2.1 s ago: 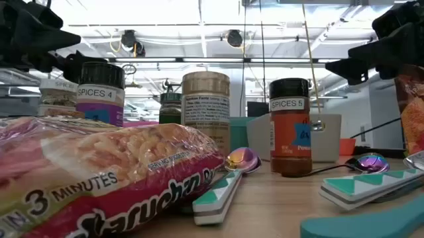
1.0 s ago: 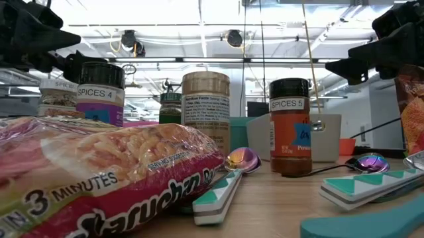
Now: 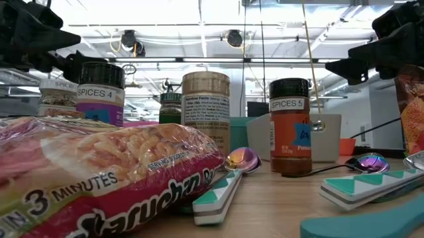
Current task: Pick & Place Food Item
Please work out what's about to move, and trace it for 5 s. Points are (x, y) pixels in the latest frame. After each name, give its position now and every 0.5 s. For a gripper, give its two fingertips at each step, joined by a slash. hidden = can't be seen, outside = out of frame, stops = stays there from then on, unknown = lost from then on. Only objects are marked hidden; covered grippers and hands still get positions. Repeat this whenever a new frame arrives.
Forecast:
robot's right gripper: (351, 74)/(331, 83) (351, 74)/(331, 83) (351, 74)/(331, 83) (351, 82)/(330, 76) (380, 20)/(342, 39) outside outside outside outside outside/(309, 4) outside/(391, 11)

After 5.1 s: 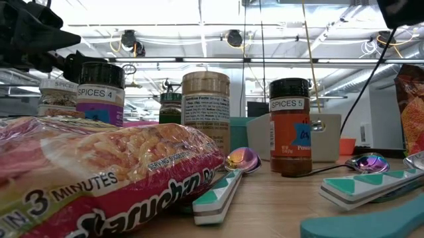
orange taco seasoning packet: (414, 111) (414, 111) (414, 111) (414, 109) (413, 99) (401, 56) (353, 20) (295, 47) (280, 65) (281, 87) (283, 104)
robot's right gripper: outside/(398, 19) outside/(405, 48) outside/(407, 69) outside/(414, 86) outside outside outside (301, 33)/(301, 33) (289, 51)/(289, 51) (275, 75)/(275, 75) (294, 91)/(294, 91)

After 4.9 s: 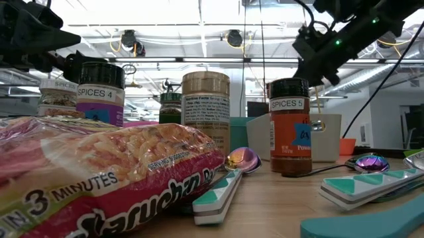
robot's right gripper: (289, 88)/(289, 88) (303, 100)/(303, 100) (302, 101)/(302, 101) (300, 108)/(300, 108) (298, 108)/(302, 107) (295, 99)/(302, 98) (289, 80)/(294, 83) (281, 50)/(272, 61) (299, 30)/(272, 53) (296, 75)/(272, 87) (299, 85)/(280, 94)

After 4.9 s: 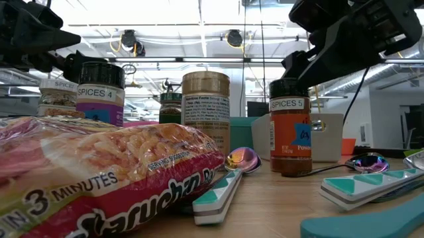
orange taco seasoning packet: hidden (295, 128) (295, 128) (295, 128) (295, 128) (295, 128) (295, 128) (298, 128) (305, 129) stops
red spice jar with black lid: (290, 126) (288, 126) (281, 92) (277, 67) (280, 72) (291, 78) (307, 92) (308, 119) (311, 132) (311, 134) hidden
light grey plastic basket: (297, 138) (297, 138) (297, 138) (297, 138) (297, 138) (297, 138) (297, 138) (301, 138) (308, 138) stops
robot's right gripper: (300, 85)/(279, 94) (299, 85)/(283, 91) (297, 43)/(282, 54) (286, 31)/(279, 43) (288, 45)/(285, 52) (298, 51)/(298, 55) (311, 64)/(314, 65) (308, 93)/(312, 93) (313, 109)/(318, 108) (313, 110)/(320, 108) (311, 93)/(316, 98)

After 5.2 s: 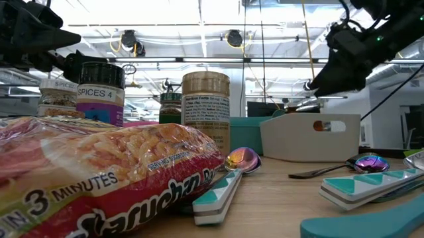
orange taco seasoning packet: (305, 129) (304, 129) (303, 128) hidden (298, 130) (297, 129) (296, 128) (296, 128) (296, 128) (293, 128) (292, 128)
light grey plastic basket: (310, 138) (309, 138) (309, 138) (306, 138) (302, 138) (298, 138) (297, 138) (297, 138) (296, 138) (291, 138) (289, 138)
robot's right gripper: (312, 82)/(317, 89) (300, 83)/(302, 88) (301, 108)/(296, 107) (301, 139)/(293, 136) (293, 134)/(290, 133) (284, 92)/(283, 93) (283, 103)/(281, 105) (272, 136)/(269, 133) (269, 132)/(268, 132) (267, 92)/(267, 92) (269, 129)/(266, 131)

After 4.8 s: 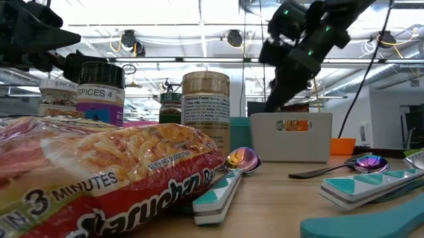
red spice jar with black lid: hidden hidden hidden hidden hidden hidden hidden (286, 134) (273, 106) (291, 70) (297, 64)
light grey plastic basket: (291, 138) (286, 138) (286, 138) (286, 138) (288, 138) (291, 138) (291, 138) (289, 138) (279, 138) stops
robot's right gripper: (269, 110)/(267, 112) (266, 137)/(263, 137) (265, 137)/(264, 136) (267, 120)/(266, 121) (283, 132)/(278, 133) (285, 133)/(280, 131) (300, 145)/(294, 142) (293, 140)/(290, 139) (274, 102)/(273, 103) (296, 77)/(295, 79) (302, 74)/(301, 76)

